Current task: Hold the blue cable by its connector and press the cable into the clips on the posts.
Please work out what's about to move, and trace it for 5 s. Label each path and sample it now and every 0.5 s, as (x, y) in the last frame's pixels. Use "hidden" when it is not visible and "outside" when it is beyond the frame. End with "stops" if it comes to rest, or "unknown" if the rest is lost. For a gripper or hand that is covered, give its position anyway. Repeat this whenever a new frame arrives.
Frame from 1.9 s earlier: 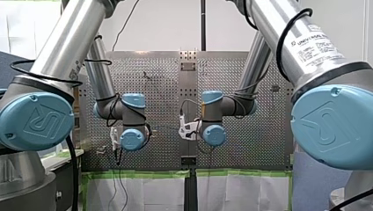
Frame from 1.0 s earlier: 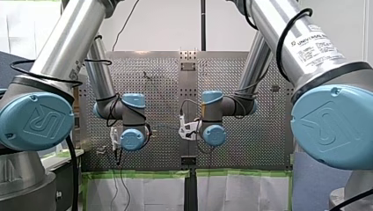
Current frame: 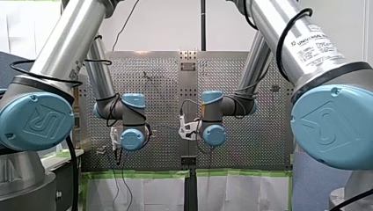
blue cable: (126, 160) (126, 160) (126, 160) (126, 160) (126, 160) (126, 160) (126, 160) (126, 166) (125, 168) (126, 163) (126, 156)
robot's left gripper: (147, 129) (147, 129) (147, 129) (147, 129) (147, 129) (147, 129) (146, 128) (146, 141) (140, 148) (142, 139) (142, 128)
robot's right gripper: (199, 125) (199, 125) (199, 125) (199, 125) (199, 125) (199, 125) (199, 125) (203, 127) (205, 135) (203, 123) (200, 100)

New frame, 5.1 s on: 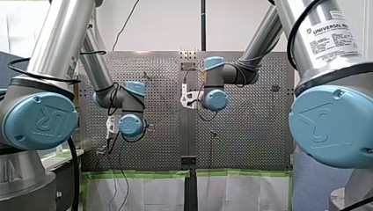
blue cable: (126, 154) (125, 149) (124, 145) stops
robot's left gripper: (142, 125) (137, 109) (139, 90) (140, 83) (141, 81) (139, 78) (141, 80) (140, 77) (138, 75) (136, 76) (134, 75)
robot's right gripper: (199, 100) (196, 99) (191, 95) (186, 88) (181, 88) (180, 81) (180, 76) (180, 75) (178, 78) (175, 76) (173, 76)

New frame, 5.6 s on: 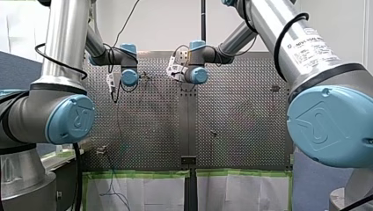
blue cable: (123, 143) (123, 143) (123, 143) (124, 143) (125, 143) (127, 143) (128, 143) stops
robot's left gripper: (134, 78) (133, 80) (132, 79) (131, 78) (129, 83) (130, 88) (132, 84) (137, 77) (140, 76) (144, 75) (143, 75)
robot's right gripper: (177, 75) (179, 77) (184, 76) (185, 77) (185, 78) stops

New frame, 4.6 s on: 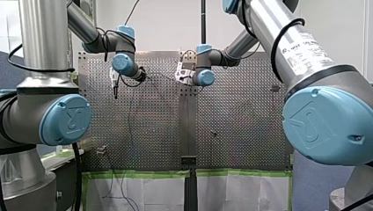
robot's left gripper: (144, 75) (143, 75) (145, 71) (152, 61) (156, 71) (156, 68) (157, 71) (158, 76) (157, 74) stops

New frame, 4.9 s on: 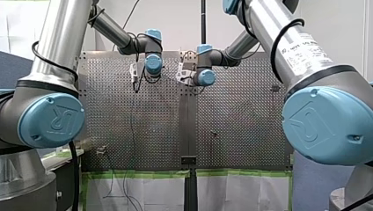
blue cable: (133, 144) (133, 144) (133, 144) (133, 143) (128, 139) (128, 133) (131, 128) (135, 125) (134, 126) stops
robot's left gripper: (156, 72) (156, 72) (156, 72) (158, 74) (166, 89) (172, 97) (178, 98) (188, 104) (191, 113) (196, 121) (202, 129)
robot's right gripper: (187, 81) (187, 81) (187, 81) (191, 87) (204, 101) (211, 102) (215, 102) (217, 110) (226, 122) (231, 130) (236, 128)

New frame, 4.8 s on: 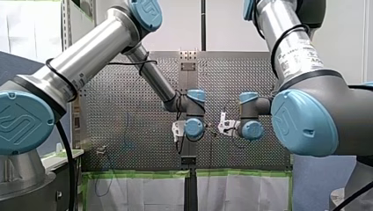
robot's left gripper: (201, 126) (199, 134) (199, 133) (201, 137) (205, 135) (206, 135) (206, 136) (205, 131) (203, 133) stops
robot's right gripper: (233, 129) (237, 133) (241, 133) (241, 132) (244, 134) (246, 133) (246, 131) stops

